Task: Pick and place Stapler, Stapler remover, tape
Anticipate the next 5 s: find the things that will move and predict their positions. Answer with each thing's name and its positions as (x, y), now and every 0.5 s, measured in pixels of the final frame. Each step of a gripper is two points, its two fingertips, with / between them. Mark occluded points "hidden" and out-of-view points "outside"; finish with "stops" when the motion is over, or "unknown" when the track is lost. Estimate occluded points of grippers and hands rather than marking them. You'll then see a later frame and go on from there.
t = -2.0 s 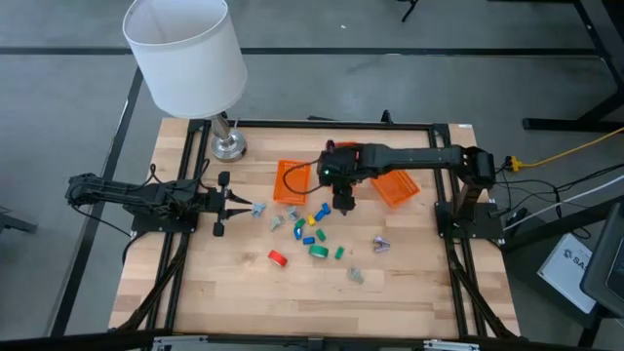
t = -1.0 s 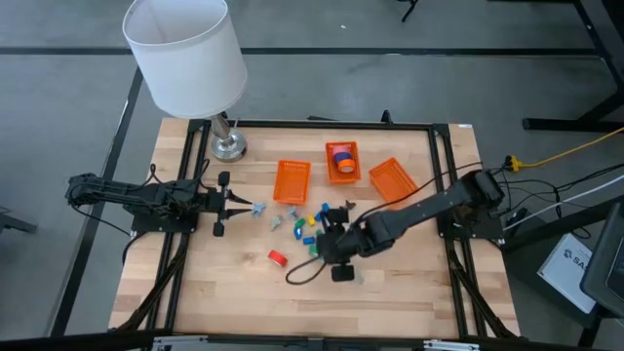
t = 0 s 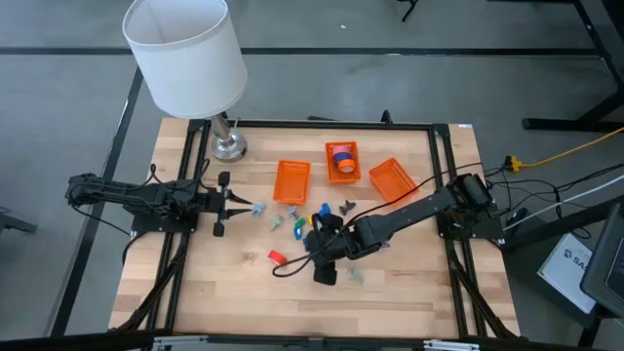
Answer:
robot's right gripper: (312, 258)/(315, 244) (312, 259)/(316, 241) (315, 258)/(319, 239) (316, 257)/(319, 240) (317, 246)/(318, 239) (317, 230)/(320, 224) (333, 203)/(336, 197) (346, 179)/(347, 173) (348, 169)/(349, 162) (348, 171)/(348, 165) (347, 170)/(347, 169)

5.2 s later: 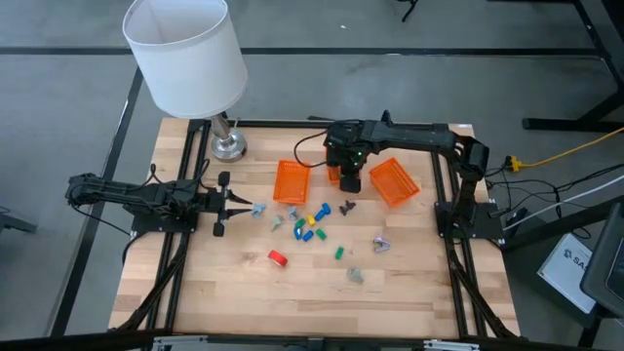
robot's right gripper: (345, 175)/(345, 174) (332, 188)/(332, 187) (317, 184)/(318, 183) (313, 185)/(313, 184) (314, 182)/(314, 182) (310, 186)/(310, 186) (290, 205)/(290, 205) (281, 216)/(281, 215) (288, 245)/(289, 244) (284, 259)/(285, 257) (278, 258)/(285, 249)

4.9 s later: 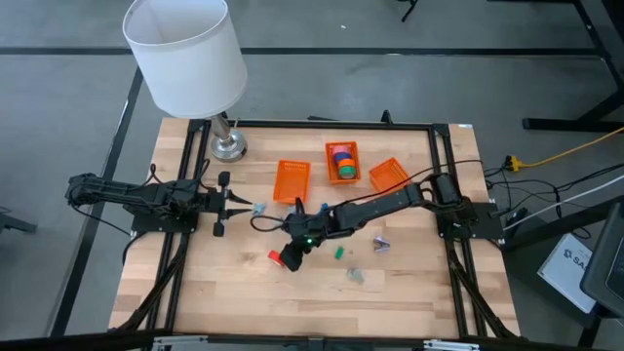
red tape roll: (278, 258) (278, 258) (278, 258) hidden hidden hidden hidden hidden hidden (342, 170) (342, 169)
robot's right gripper: (279, 258)/(284, 251) (279, 262)/(288, 249) (276, 263)/(285, 249) (280, 254)/(285, 247) (287, 239)/(292, 234) (304, 218)/(309, 213) (325, 189)/(329, 183) (345, 180)/(348, 174) stops

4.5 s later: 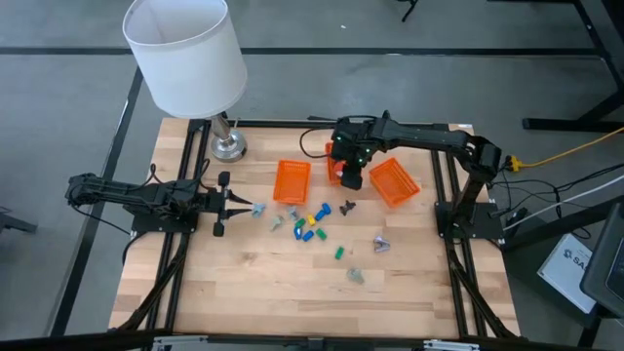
robot's right gripper: (344, 175)/(346, 169) (347, 178)/(347, 172) (345, 170)/(345, 164) (342, 172)/(342, 166) (346, 175)/(346, 169) (348, 171)/(348, 165) (349, 174)/(350, 168) (349, 177)/(350, 167) (350, 173)/(351, 166) (352, 184)/(352, 184) (335, 176)/(335, 176)

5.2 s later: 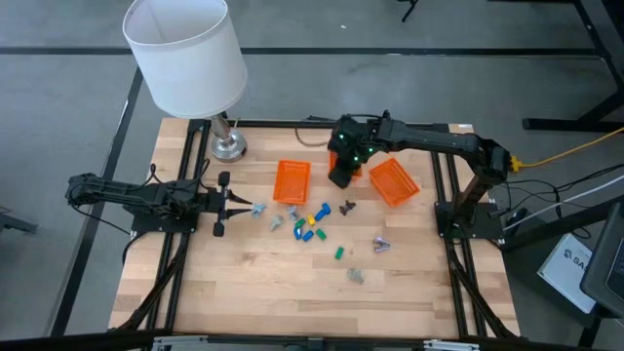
robot's right gripper: (334, 173)/(334, 173) (330, 166)/(330, 166) (331, 162)/(332, 161) (346, 164)/(347, 164) (345, 164)/(346, 164) (348, 165)/(348, 165) (356, 154)/(356, 154) (356, 154)/(356, 154) (359, 156)/(359, 156) (360, 158)/(363, 158) (358, 152)/(361, 153)

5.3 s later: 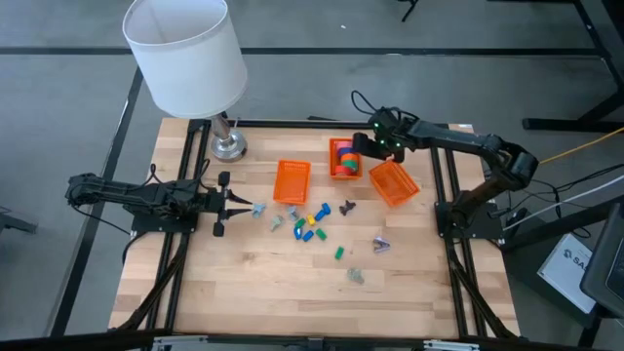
green tape roll: (350, 165) (350, 165) (349, 164) (348, 163) (340, 163) (335, 164) (336, 166) (341, 167) (347, 161) (355, 161) (361, 167)
red tape roll: (343, 170) (343, 170) (343, 169) (343, 169) (336, 169) (333, 171) (335, 173) (340, 174) (346, 168) (355, 168) (362, 174)
orange basket with tape rolls: (345, 159) (345, 159) (346, 158) (348, 157) (339, 157) (337, 159) (340, 161) (344, 162) (351, 155) (359, 156) (365, 162)
orange tape roll: (349, 159) (349, 159) (349, 158) (350, 157) (341, 156) (336, 158) (338, 160) (342, 162) (348, 155) (355, 155) (360, 161)
robot's right gripper: (362, 154)/(366, 155) (353, 154)/(364, 156) (358, 153)/(366, 154) (362, 153)/(363, 154) (354, 151)/(354, 151) (347, 150)/(347, 150) (354, 157)/(359, 158) (355, 165)/(356, 165) (364, 149)/(364, 149) (369, 153)/(372, 153) (369, 153)/(370, 153)

